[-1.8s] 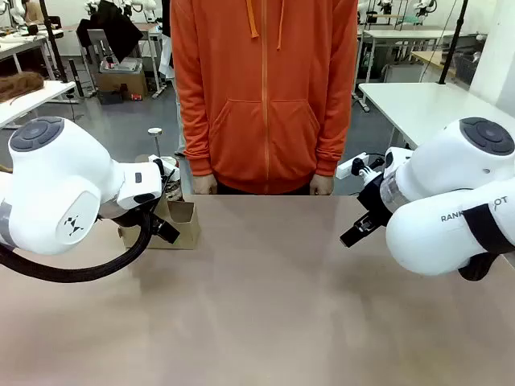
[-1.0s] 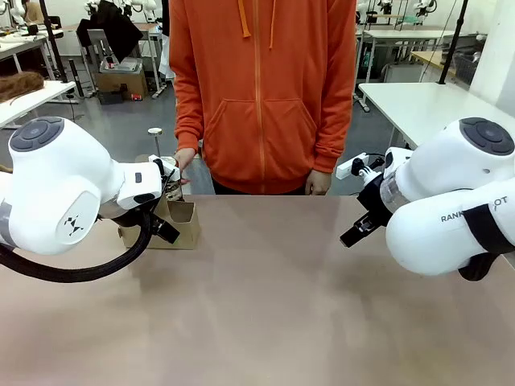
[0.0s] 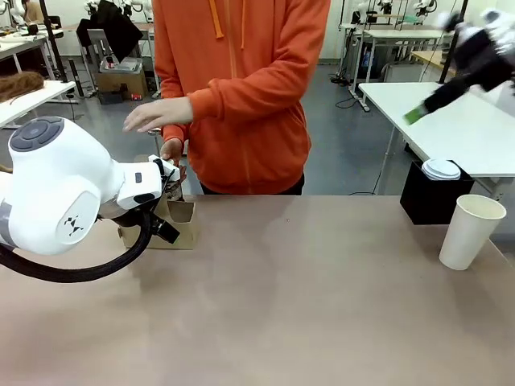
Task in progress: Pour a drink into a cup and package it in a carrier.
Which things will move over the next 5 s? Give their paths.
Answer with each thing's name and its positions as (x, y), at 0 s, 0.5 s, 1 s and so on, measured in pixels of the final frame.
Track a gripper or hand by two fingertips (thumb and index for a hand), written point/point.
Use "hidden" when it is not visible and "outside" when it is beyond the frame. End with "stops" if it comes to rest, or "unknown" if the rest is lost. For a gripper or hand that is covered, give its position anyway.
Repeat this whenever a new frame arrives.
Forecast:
white paper cup: (471, 232) (471, 232) (471, 232) (471, 232) (471, 232) (471, 232) (471, 232) (469, 231) (464, 229) (461, 228) (460, 227)
glass French press: (163, 179) (163, 179) (163, 179) (163, 179) (163, 179) (163, 179) (163, 175) (158, 153) (161, 142) (177, 135) (196, 121)
hand on the left: (163, 158)/(171, 167) (163, 158)/(171, 166) (163, 158)/(171, 166) (163, 159)/(171, 167) (163, 159)/(171, 167) (163, 159)/(171, 167) (162, 155)/(170, 164) (154, 131)/(162, 139) (153, 117)/(161, 125) (167, 109)/(173, 119) (185, 95)/(188, 106)
hand on the right: (138, 130)/(124, 124) (135, 146)/(121, 146) (138, 158)/(125, 158) (142, 160)/(128, 161) (147, 160)/(133, 159) (150, 158)/(139, 152) (147, 156)/(135, 150) (143, 135)/(130, 132) (146, 121)/(132, 118) (164, 109)/(149, 106) (187, 89)/(173, 86)
robot's right gripper: (420, 116)/(409, 121) (506, 123)/(513, 130) outside outside outside outside (506, 214)/(511, 235) (486, 218)/(487, 237) (473, 218)/(474, 237) (452, 219)/(452, 236) (444, 219)/(444, 234)

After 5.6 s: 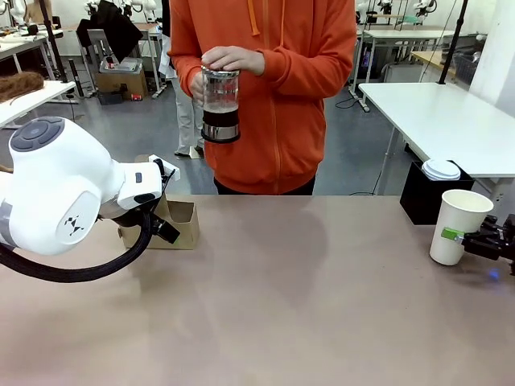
white paper cup: (459, 227) (406, 193) (352, 186) (338, 187) stops
glass French press: (220, 103) (233, 90) (243, 91) (264, 105) (287, 124) (301, 139) (306, 141) (309, 138) (312, 137) (312, 138) (306, 148)
hand on the left: (206, 78)/(206, 90) (219, 66)/(218, 79) (228, 71)/(227, 81) (251, 82)/(249, 94) (281, 96)/(275, 109) (307, 108)/(299, 120) (318, 108)/(309, 121) (325, 107)/(318, 120) (332, 105)/(324, 120) (332, 105)/(326, 121) (319, 112)/(304, 128)
hand on the right: (216, 66)/(202, 62) (237, 51)/(225, 43) (253, 52)/(240, 45) (272, 66)/(264, 62) (293, 87)/(297, 89) (312, 109)/(329, 116) (321, 114)/(340, 125) (326, 115)/(346, 129) (330, 116)/(350, 132) (332, 117)/(352, 133) (318, 112)/(336, 129)
robot's right gripper: (443, 216)/(442, 230) (392, 182)/(389, 193) (335, 179)/(327, 188) (328, 181)/(319, 191) stops

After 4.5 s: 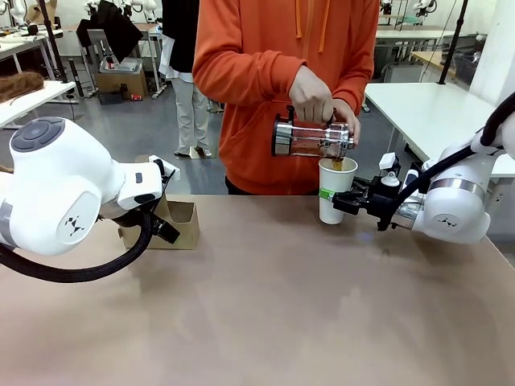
glass French press: (312, 138) (306, 148) (282, 147) (227, 161) (172, 174) (161, 178) stops
white plastic cup lid: hidden hidden hidden hidden hidden hidden hidden hidden hidden (354, 136) (339, 163)
hand on the left: (332, 105)/(326, 121) (319, 112)/(304, 128) (266, 118)/(264, 133) (218, 136)/(220, 148) (170, 153)/(176, 162) (177, 167)/(180, 175) (198, 181)/(196, 188) (223, 190)/(219, 200) (266, 186)/(268, 208) (309, 181)/(317, 216) (321, 175)/(323, 215)
hand on the right: (332, 117)/(352, 133) (318, 112)/(336, 129) (274, 107)/(284, 110) (222, 130)/(220, 130) (169, 152)/(157, 150) (241, 155)/(239, 152) (343, 153)/(358, 151) (418, 150)/(444, 149) (381, 138)/(399, 146) (344, 125)/(353, 142) (328, 154)/(332, 172)

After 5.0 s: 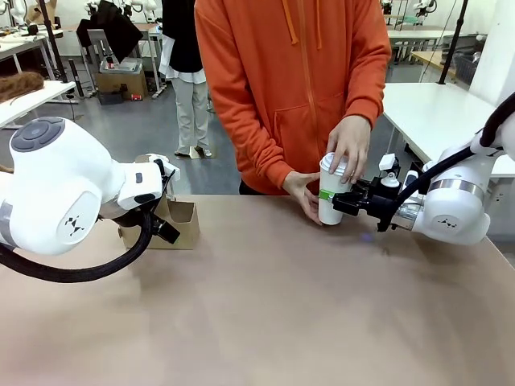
white paper cup: (336, 190) (336, 191) (336, 191) (336, 191) (337, 188) (351, 147) (362, 104) stops
glass French press: (160, 179) (160, 179) (160, 179) (160, 179) (160, 179) (161, 179) (176, 175) (238, 163) (299, 153) (355, 123) (401, 92)
white plastic cup lid: (339, 163) (339, 166) (340, 169) (340, 166) (341, 163) (356, 113) (369, 60) stops
hand on the left: (321, 175)/(323, 215) (321, 175)/(323, 215) (323, 176)/(324, 215) (265, 177)/(265, 192) (204, 174)/(202, 182) (157, 152)/(165, 163) (181, 156)/(187, 163) (231, 135)/(230, 148) (285, 128)/(283, 141) (338, 105)/(338, 116) (383, 83)/(383, 92)
hand on the right: (328, 154)/(332, 172) (320, 158)/(327, 176) (319, 163)/(328, 179) (340, 142)/(352, 159) (332, 166)/(338, 175) (333, 183)/(338, 189) (336, 190)/(342, 193) (336, 178)/(340, 182) outside outside outside
robot's left gripper: (176, 241)/(149, 223) (176, 241)/(149, 223) (176, 241)/(149, 223) (176, 241)/(149, 223) (176, 241)/(149, 223) (176, 240)/(149, 223) (176, 240)/(149, 223) (176, 240)/(149, 223) (176, 240)/(149, 223) (175, 236)/(148, 219) (157, 196)/(122, 184)
robot's right gripper: (328, 183)/(320, 193) (328, 183)/(319, 193) (329, 184)/(320, 194) (328, 183)/(319, 194) (329, 183)/(320, 193) (340, 137)/(333, 149) (348, 94)/(340, 104) stops

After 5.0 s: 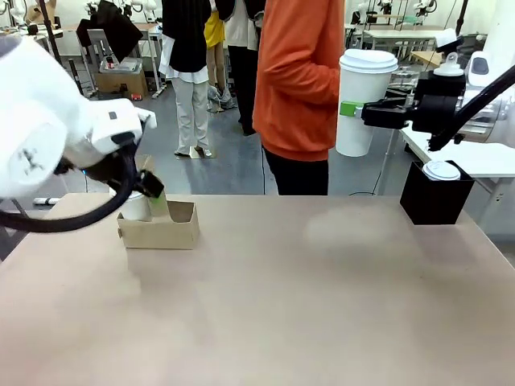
brown cardboard cup carrier: (159, 216) (159, 216) (159, 216) (159, 216) (159, 216) (159, 216) (162, 210) (194, 210) (236, 230) (260, 250) (263, 254)
white paper cup with lid: (134, 206) (134, 206) (134, 206) (134, 206) (134, 206) (134, 207) (136, 200) (167, 198) (210, 218) (234, 239) (238, 244)
hand on the left: (383, 83)/(383, 92) (435, 86)/(433, 95) outside outside outside outside outside outside outside outside outside
hand on the right: outside outside outside outside outside outside outside (374, 136)/(377, 141) (375, 138)/(378, 142) (368, 137)/(372, 141) (349, 131)/(354, 135)
robot's left gripper: (157, 196)/(122, 184) (153, 153)/(112, 148) (164, 163)/(126, 160) (155, 169)/(143, 168) (156, 170)/(145, 169) (154, 173)/(153, 173) (154, 170)/(154, 170) (182, 149)/(181, 149) (242, 177)/(241, 177) (266, 203)/(265, 203) (272, 215)/(271, 215)

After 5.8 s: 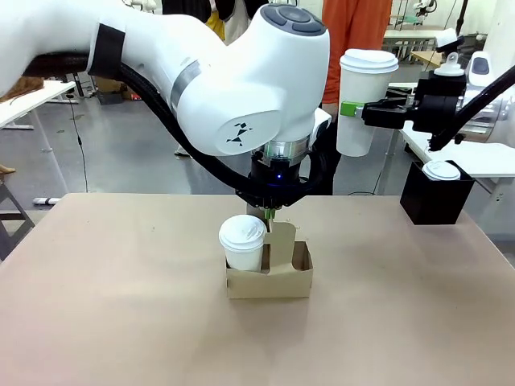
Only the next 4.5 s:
white paper cup: (362, 105) (348, 117) (329, 143) (319, 164) (314, 175) (306, 189) (301, 206) (299, 218) (297, 230) (296, 244)
white plastic cup lid: (369, 60) (354, 74) (333, 102) (321, 125) (317, 137) (310, 152) (304, 170) (302, 185) (300, 199) (299, 217)
hand on the left: outside outside (257, 115)/(253, 120) (256, 115)/(252, 120) (258, 120)/(254, 125) (260, 127)/(256, 133) (251, 141)/(246, 146) (240, 153)/(235, 158) (233, 164)/(229, 169) (244, 175)/(239, 179)
hand on the right: (320, 120)/(324, 125) outside (319, 114)/(324, 120) (316, 117)/(320, 123) (320, 127)/(324, 132) (330, 138)/(334, 144) (326, 144)/(330, 149) (318, 152)/(322, 156) (316, 161)/(320, 165) (336, 177)/(340, 182)
robot's left gripper: (279, 214)/(266, 214) (296, 203)/(260, 202) (274, 178)/(230, 173) (201, 166)/(167, 156) (204, 168)/(170, 158) (178, 174)/(153, 161) (160, 188)/(147, 169) (155, 194)/(146, 175) stops
robot's right gripper: (349, 97)/(341, 107) (339, 107)/(333, 116) (310, 137)/(314, 147) (297, 162)/(309, 173) (297, 164)/(309, 175) (282, 183)/(301, 197) (278, 202)/(299, 216) (276, 214)/(297, 229) (276, 226)/(297, 241) (275, 241)/(297, 258)

